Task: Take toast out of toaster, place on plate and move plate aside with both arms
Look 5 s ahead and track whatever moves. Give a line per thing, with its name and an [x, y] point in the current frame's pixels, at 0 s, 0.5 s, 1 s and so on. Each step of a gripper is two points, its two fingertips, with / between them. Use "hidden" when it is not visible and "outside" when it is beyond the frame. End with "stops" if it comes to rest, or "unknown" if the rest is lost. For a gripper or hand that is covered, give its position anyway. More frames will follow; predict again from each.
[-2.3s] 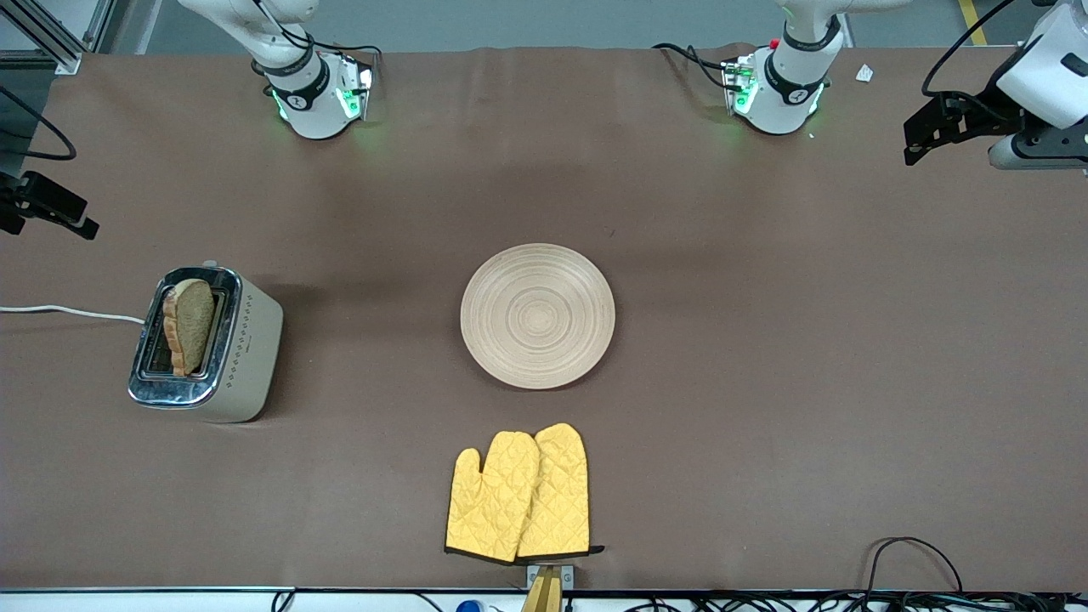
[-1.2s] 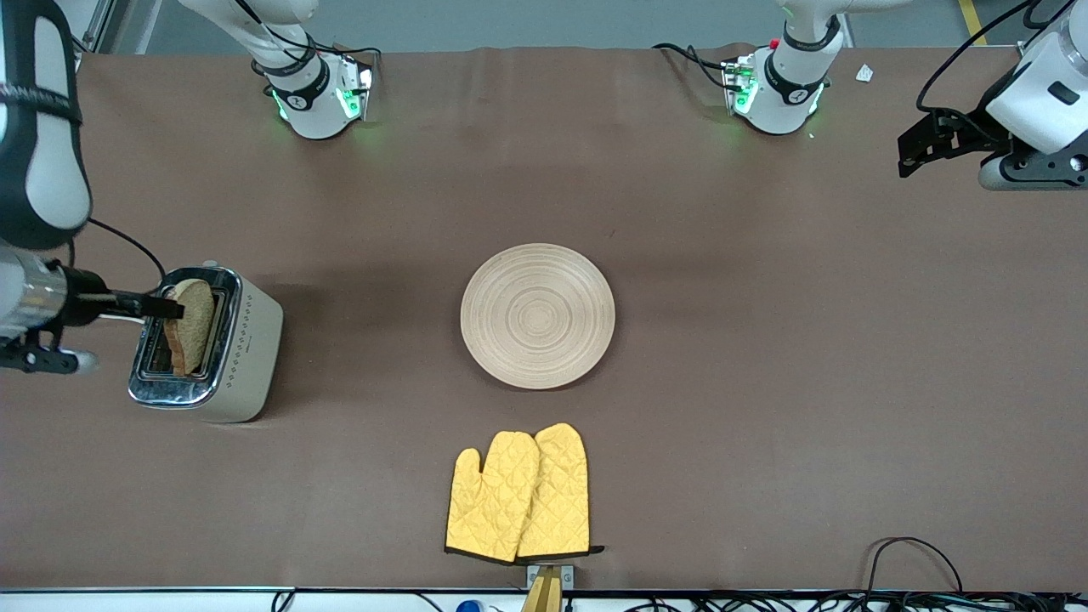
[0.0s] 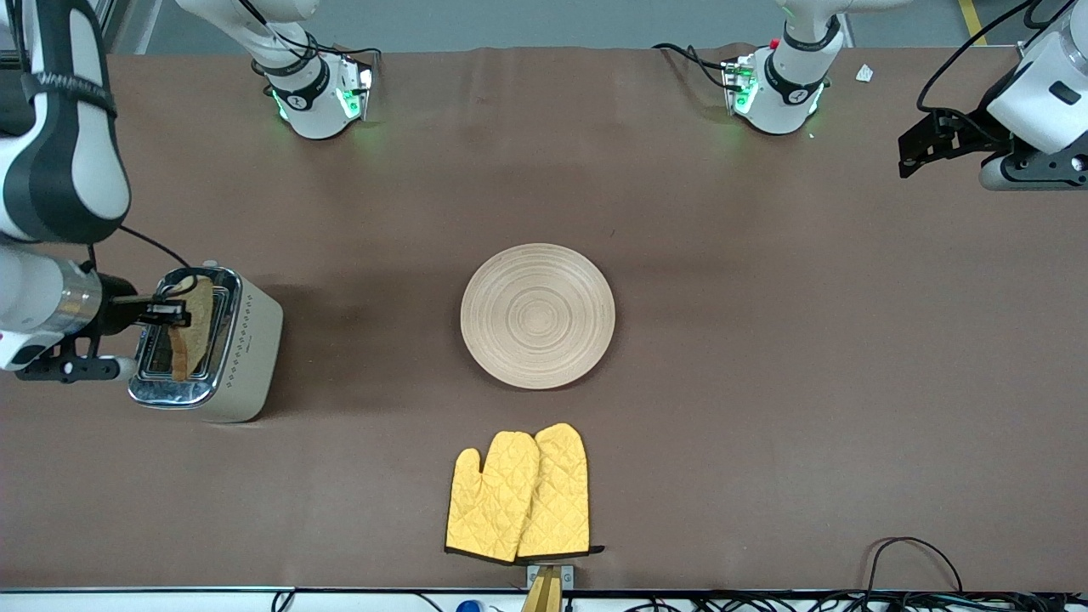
slice of toast: [192, 326] [334, 318] [477, 319] [545, 321] [536, 329] [526, 332] stops
robot's left gripper: [903, 172]/[979, 172] [905, 172]/[980, 172] [905, 172]/[981, 172] [904, 174]/[979, 174] [902, 176]/[977, 176] [899, 180]/[973, 178] [836, 226]/[896, 232] [766, 289]/[801, 305] [706, 310]/[721, 329] [641, 336]/[649, 347] [613, 337]/[620, 345]
robot's right gripper: [181, 320]/[186, 320] [320, 305]/[325, 305] [483, 311]/[486, 311] [538, 312]/[546, 315] [480, 321]/[515, 331] [363, 337]/[409, 342] [248, 344]/[296, 351] [173, 326]/[225, 326] [104, 283]/[167, 280] [57, 240]/[125, 239] [53, 230]/[122, 229]

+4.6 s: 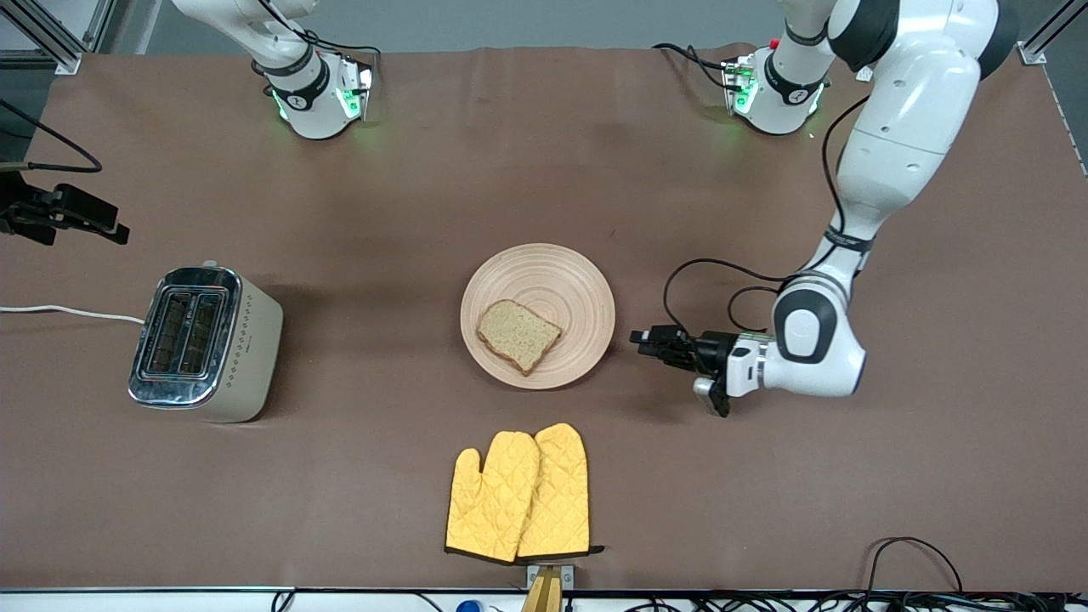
slice of toast: [519, 335] [519, 335] [520, 338] [529, 354] [572, 383] [699, 399] [764, 390] [775, 381] stops
round wooden plate: [537, 316] [537, 316] [539, 319] [547, 331] [590, 356] [711, 367] [772, 359] [784, 350] stops
robot's left gripper: [630, 336]/[638, 347] [610, 337]/[617, 344] [593, 333]/[598, 338] [599, 342]/[600, 344] [658, 368]/[659, 369] [787, 365]/[788, 366] [839, 349]/[839, 350] [848, 342]/[849, 342] [855, 345]/[861, 351] [884, 363]/[905, 369] [849, 331]/[897, 332]
robot's right gripper: [55, 237]/[123, 237] [51, 229]/[121, 228] [46, 232]/[117, 231] [71, 233]/[143, 227] [68, 202]/[142, 197] [55, 214]/[131, 210] [58, 222]/[133, 218] [58, 223]/[133, 220] [51, 224]/[127, 221] [39, 226]/[117, 223] [38, 225]/[116, 223]

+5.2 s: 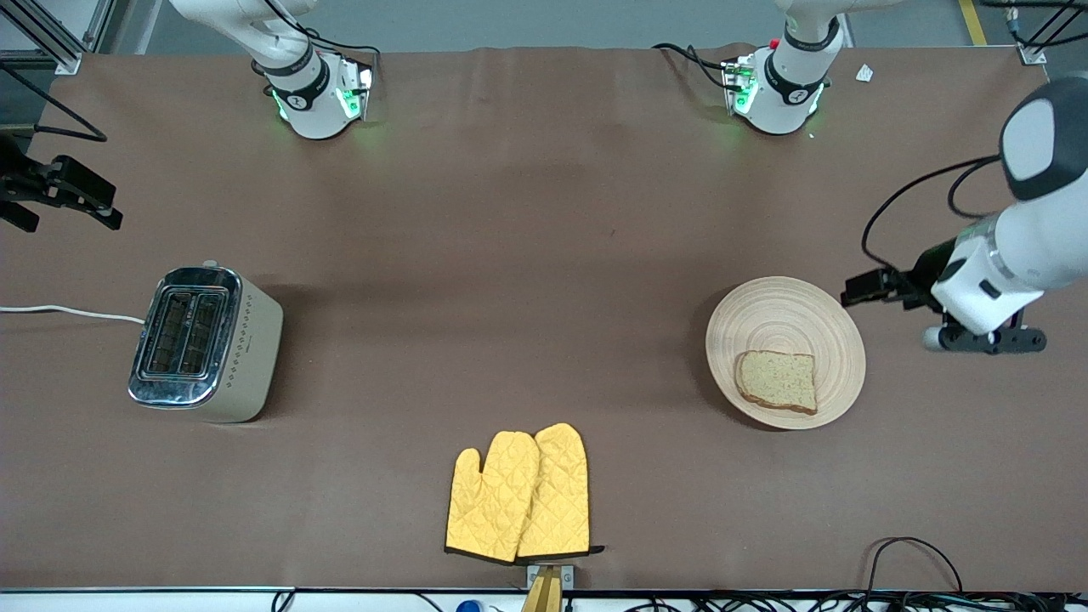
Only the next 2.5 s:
robot's left gripper: [844, 302]/[901, 304] [891, 228]/[958, 233] [898, 196]/[977, 199] [884, 201]/[958, 202] [900, 202]/[974, 200] [903, 203]/[977, 201]
robot's right gripper: [38, 225]/[115, 223] [37, 225]/[115, 223] [8, 224]/[85, 226] [1, 223]/[74, 227] [26, 226]/[99, 226] [29, 230]/[102, 230]

